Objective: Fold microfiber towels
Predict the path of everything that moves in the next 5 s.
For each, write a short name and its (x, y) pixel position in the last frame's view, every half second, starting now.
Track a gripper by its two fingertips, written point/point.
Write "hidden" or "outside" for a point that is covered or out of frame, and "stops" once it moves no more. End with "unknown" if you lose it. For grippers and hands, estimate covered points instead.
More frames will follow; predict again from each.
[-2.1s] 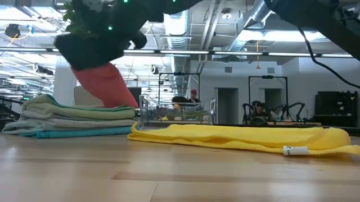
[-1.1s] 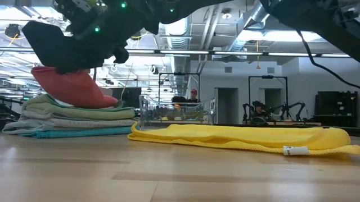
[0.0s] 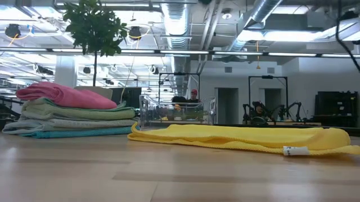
yellow microfiber towel: (247, 139) (247, 139) (247, 139) (243, 143) (242, 143) (242, 143) (241, 148) (241, 149) stops
robot's left gripper: outside outside (181, 95)/(185, 91) (167, 118)/(164, 118) (181, 88)/(181, 86) (198, 110)/(201, 111) (181, 113)/(179, 115) (175, 54)/(157, 53) (241, 102)/(210, 139) (226, 132)/(194, 166) (239, 156)/(207, 200)
robot's right gripper: (200, 7)/(204, 10) (279, 18)/(285, 27) (303, 137)/(309, 133) (287, 139)/(296, 142) (269, 69)/(274, 70) (315, 134)/(321, 129) (336, 144)/(342, 147) (353, 90)/(336, 92) outside outside outside

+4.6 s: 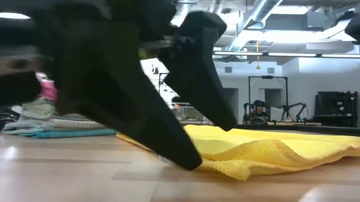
yellow microfiber towel: (241, 149) (237, 148) (234, 146) (231, 145) (229, 145) (228, 145) (220, 137) (206, 97) (168, 109) (163, 121) (166, 128)
robot's left gripper: (228, 131)/(193, 168) (235, 170)/outside (194, 186)/(193, 187) (145, 180)/(145, 180) (140, 177)/(139, 177) (140, 176)/(139, 177) (139, 131)/(139, 132) (131, 55)/(131, 55) (106, 80)/(106, 80) (115, 99)/(115, 99) (126, 115)/(125, 117)
robot's right gripper: outside outside outside outside/(314, 105) (359, 163)/(297, 129) (343, 175)/(306, 150) (354, 163)/(349, 160) (307, 58)/(307, 58) (226, 86)/(225, 86) (208, 104)/(207, 104) (209, 121)/(209, 118)

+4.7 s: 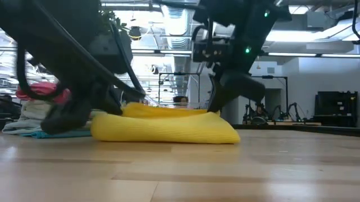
yellow microfiber towel: (164, 126) (168, 129) (169, 130) (169, 130) (174, 132) (179, 134) (179, 134) (184, 137) (175, 139) (167, 141) (160, 143)
robot's left gripper: (119, 111)/(119, 111) (128, 115)/(126, 123) (140, 59)/(144, 68) (141, 80)/(144, 78) (142, 136)/(142, 136) (155, 113)/(155, 113) (141, 115)/(141, 115) (116, 155)/(116, 155) (116, 72)/(117, 71) (83, 41)/(93, 24) (80, 59)/(93, 45)
robot's right gripper: (210, 114)/(209, 113) (212, 121)/(211, 118) (207, 71)/(208, 71) (198, 81)/(200, 83) (201, 136)/(203, 136) (212, 108)/(214, 109) (210, 114)/(211, 115) (232, 145)/(232, 145) (261, 75)/(260, 79) (278, 28)/(278, 58) (273, 17)/(272, 51)

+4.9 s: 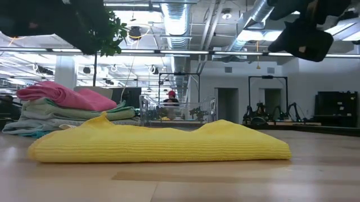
yellow microfiber towel: (160, 143) (160, 143) (160, 143) (160, 143) (163, 142) (154, 105) (135, 64) (113, 57) (95, 70) (87, 82) (84, 86)
robot's left gripper: (92, 53)/(104, 40) (16, 103)/(58, 89) (54, 134)/(98, 121) (64, 159)/(106, 144) (102, 158)/(117, 151) (135, 135)/(135, 135) (108, 52)/(108, 52) (89, 49)/(89, 49) (78, 54)/(78, 54) (68, 75)/(69, 75) (63, 71)/(65, 71)
robot's right gripper: (273, 18)/(271, 51) (254, 74)/(261, 96) (258, 116)/(267, 137) (244, 138)/(257, 156) (230, 137)/(244, 153) (213, 129)/(214, 130) (156, 46)/(157, 46) (145, 42)/(146, 43) (110, 65)/(111, 65) (114, 73)/(114, 73) (112, 88)/(113, 89)

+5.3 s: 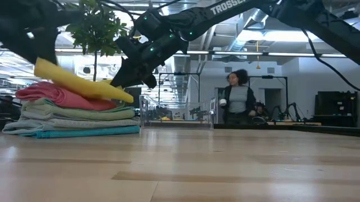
yellow microfiber towel: (82, 84) (81, 90) (80, 92) stops
robot's left gripper: (53, 73)/(55, 73) (23, 77)/(48, 76) (45, 35)/(65, 23) (64, 66)/(65, 66) (49, 97)/(50, 97) (48, 68)/(48, 68) outside (144, 17)/outside (168, 23)/outside (167, 23)/outside (164, 18)/outside
robot's right gripper: (111, 86)/(113, 88) (116, 88)/(119, 90) (106, 58)/(111, 63) (99, 76)/(104, 79) (102, 108)/(107, 110) (126, 46)/(130, 50) outside/(237, 2) outside outside outside outside

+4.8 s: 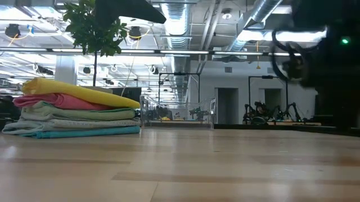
bright green microfiber towel: hidden hidden (345, 120) (272, 84) (282, 78) (312, 93) (297, 100) (285, 102) (258, 82) (212, 57) (165, 73)
robot's left gripper: (166, 21)/outside (163, 18)/outside (164, 19)/outside (164, 18)/outside (169, 32)/(184, 14) (235, 57)/(259, 36) (236, 53)/(266, 36) (221, 79)/(251, 69) (219, 84)/(220, 84) outside outside
robot's right gripper: (343, 133)/(344, 133) outside outside (254, 26)/(255, 26) (287, 12)/(287, 13) (289, 24)/(290, 25) (258, 30)/(259, 30) (236, 26)/(237, 27) (247, 16)/(248, 17) outside (251, 17)/(251, 19)

